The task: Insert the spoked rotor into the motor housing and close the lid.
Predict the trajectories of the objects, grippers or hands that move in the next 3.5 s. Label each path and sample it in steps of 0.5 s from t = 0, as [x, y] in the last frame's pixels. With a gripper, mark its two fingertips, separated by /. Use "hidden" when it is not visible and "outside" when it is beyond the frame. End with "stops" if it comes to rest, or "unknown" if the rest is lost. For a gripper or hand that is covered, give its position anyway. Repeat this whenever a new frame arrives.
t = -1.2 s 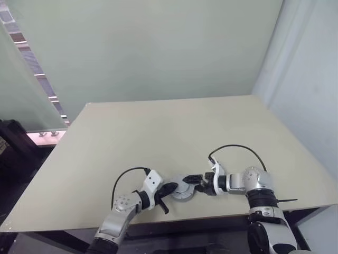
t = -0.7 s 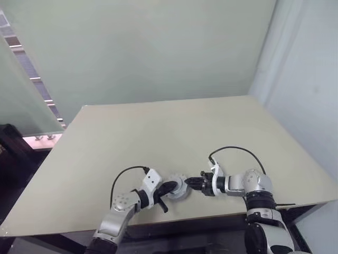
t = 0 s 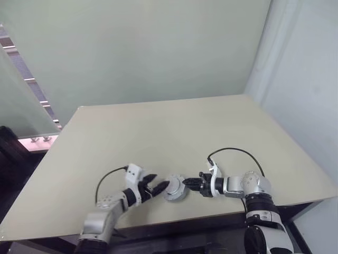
grey round motor housing with lid: [175, 188] [170, 184] [167, 170] [164, 170] [162, 167] [144, 164] [119, 165] [114, 170]
left gripper: [170, 182]/[157, 175] [154, 172]/[141, 174] [156, 171]/[151, 173] [164, 162]/[161, 167] [160, 161]/[157, 165] [141, 156]/[139, 161] [120, 157]/[117, 164] [114, 160]/[113, 168]
right gripper: [182, 182]/[185, 185] [179, 179]/[182, 183] [178, 167]/[180, 172] [175, 167]/[177, 172] [175, 165]/[178, 170] [173, 165]/[178, 165] [170, 180]/[181, 165] [170, 181]/[180, 165]

